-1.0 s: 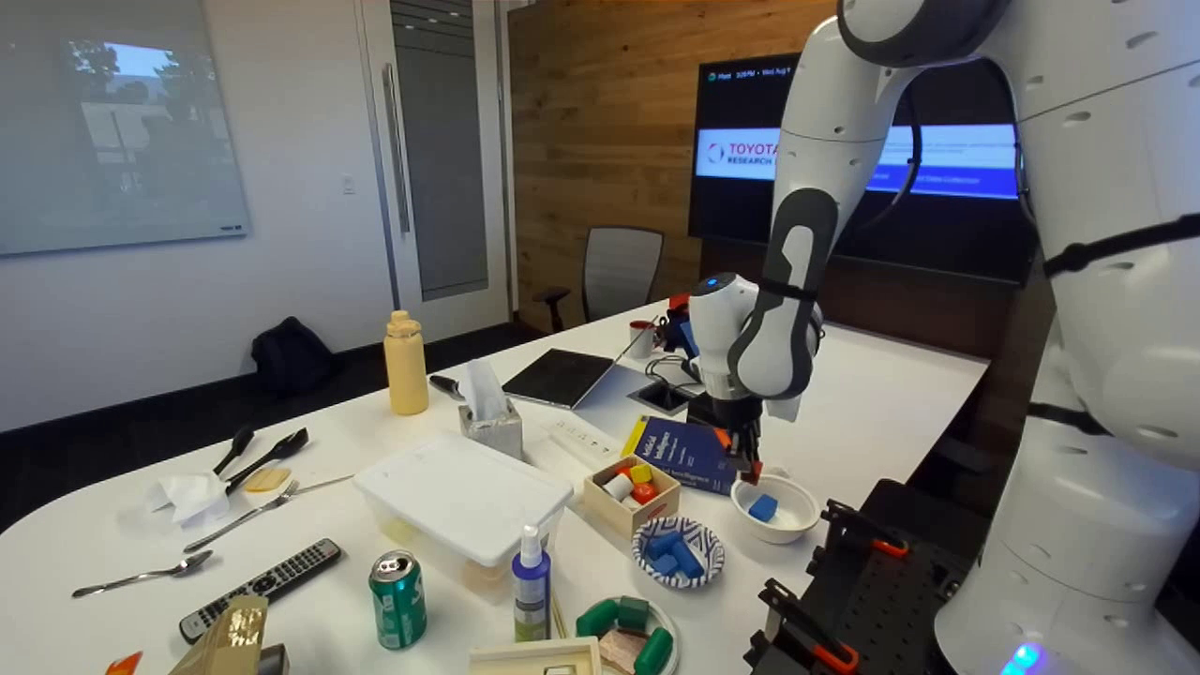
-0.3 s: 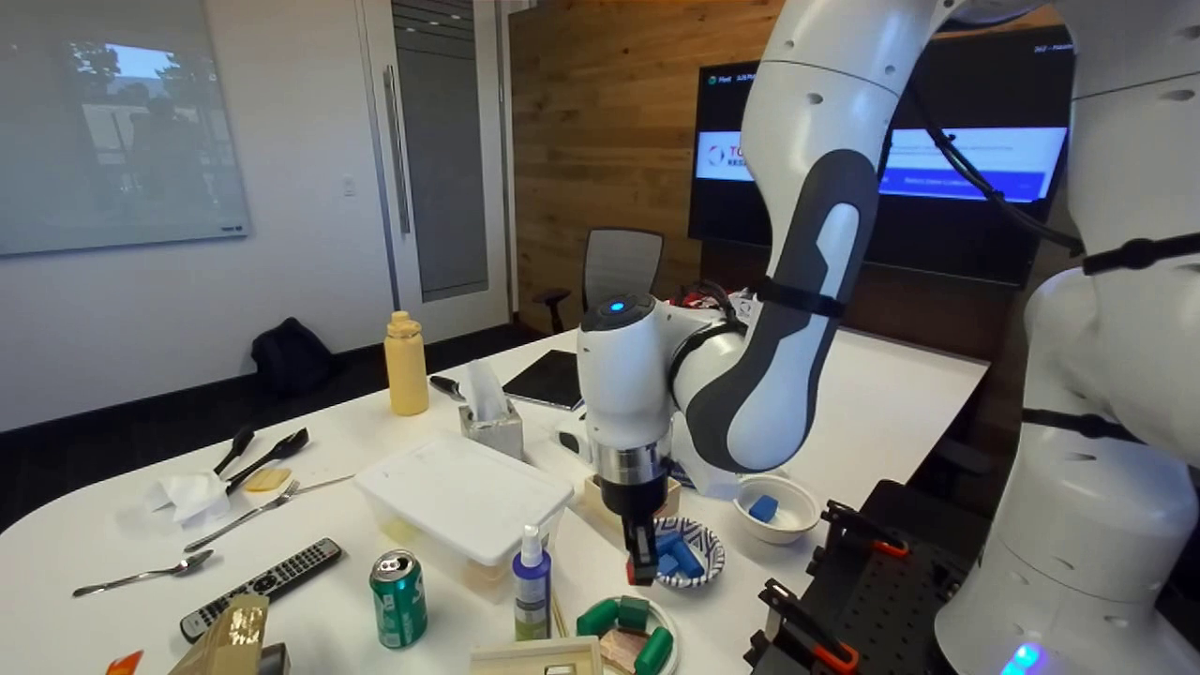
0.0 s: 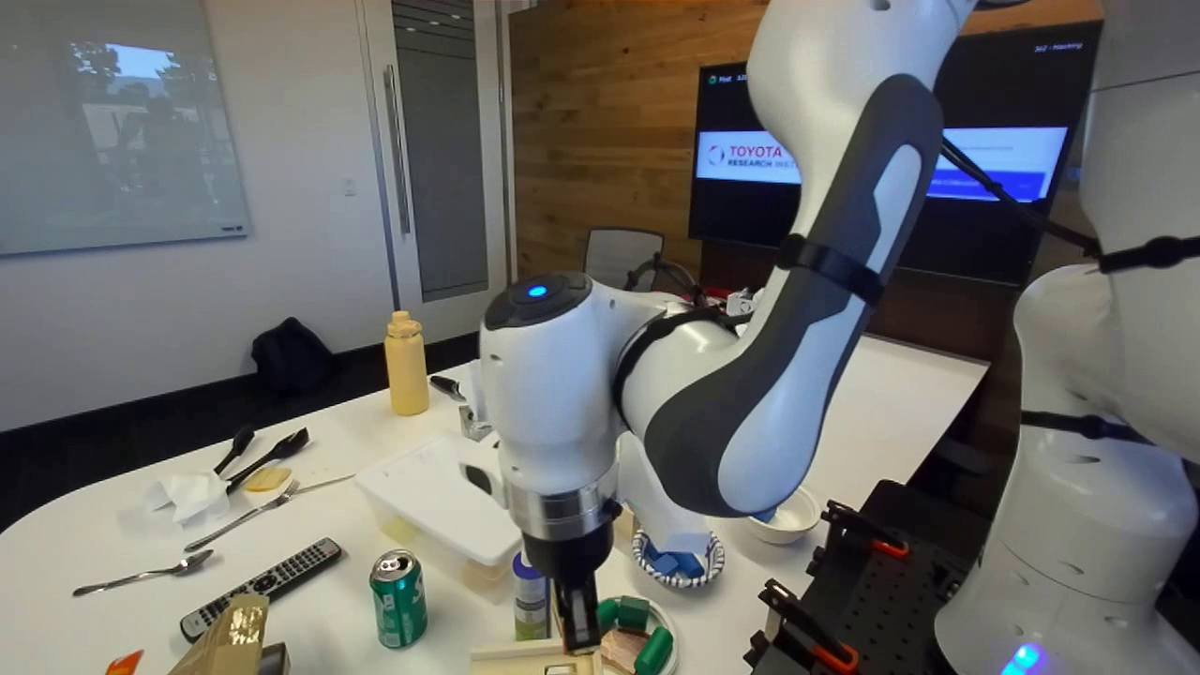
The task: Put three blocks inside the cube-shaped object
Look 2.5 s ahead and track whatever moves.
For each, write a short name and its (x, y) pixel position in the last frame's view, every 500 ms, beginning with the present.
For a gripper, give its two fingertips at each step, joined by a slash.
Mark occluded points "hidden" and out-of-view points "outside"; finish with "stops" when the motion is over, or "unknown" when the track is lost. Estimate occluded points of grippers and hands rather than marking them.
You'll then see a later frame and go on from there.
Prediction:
red block: (576, 626) (537, 613) (574, 636) (569, 657) stops
gripper: (578, 612)/(583, 642) (528, 595)/(525, 631) (573, 625)/(570, 655) (567, 649)/outside (562, 657)/outside (563, 657)/outside

